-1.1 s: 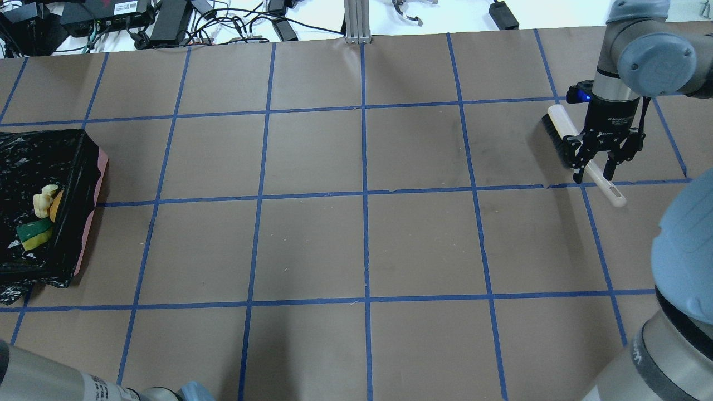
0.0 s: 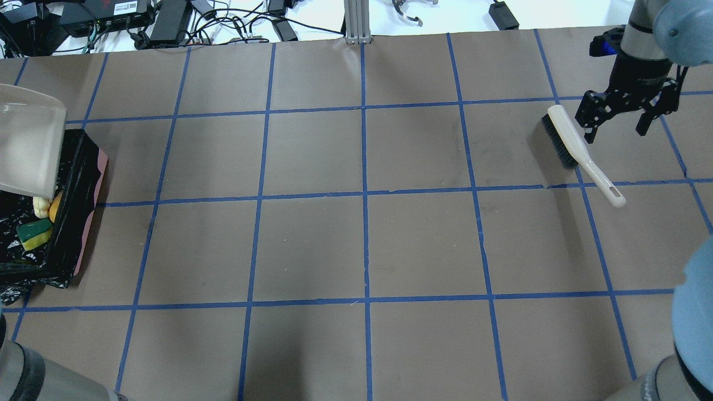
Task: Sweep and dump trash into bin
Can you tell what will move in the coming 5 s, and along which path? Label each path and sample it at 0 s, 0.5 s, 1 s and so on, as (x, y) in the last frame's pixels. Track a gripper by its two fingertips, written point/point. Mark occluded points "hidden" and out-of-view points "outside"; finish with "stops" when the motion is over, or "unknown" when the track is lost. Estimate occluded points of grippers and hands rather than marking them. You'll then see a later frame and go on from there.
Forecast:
beige plastic dustpan: (9, 138) (82, 131) (156, 124) (219, 120) (243, 130) (247, 135) (245, 142) stops
robot's left gripper: outside (1, 105)/outside (98, 106)/(97, 119) (166, 115)/(165, 127) (191, 119)/(189, 131) (193, 124)/(191, 135) (193, 130)/(191, 141) (191, 128)/(188, 144) (192, 123)/(189, 141) (188, 111)/(188, 129) (199, 114)/(203, 132)
robot's right gripper: (591, 138)/(640, 131) (604, 102)/(663, 95) (510, 101)/(568, 96) (489, 88)/(546, 86) (478, 91)/(535, 96) stops

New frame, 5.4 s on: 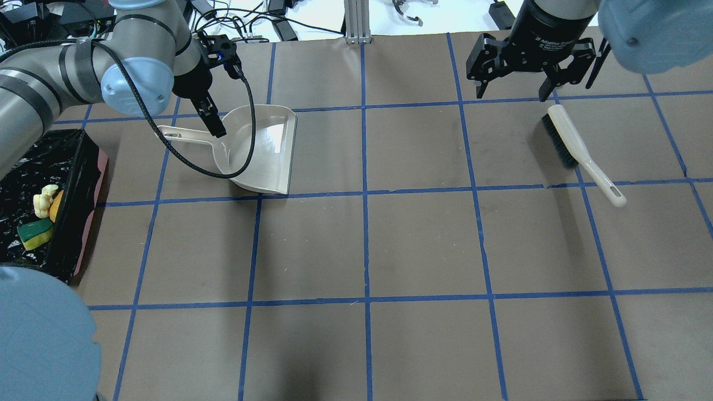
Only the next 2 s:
robot's left gripper: (208, 108)/(223, 135) (218, 92)/(246, 118) (220, 94)/(259, 111) (207, 112)/(257, 115) (197, 140)/(248, 141)

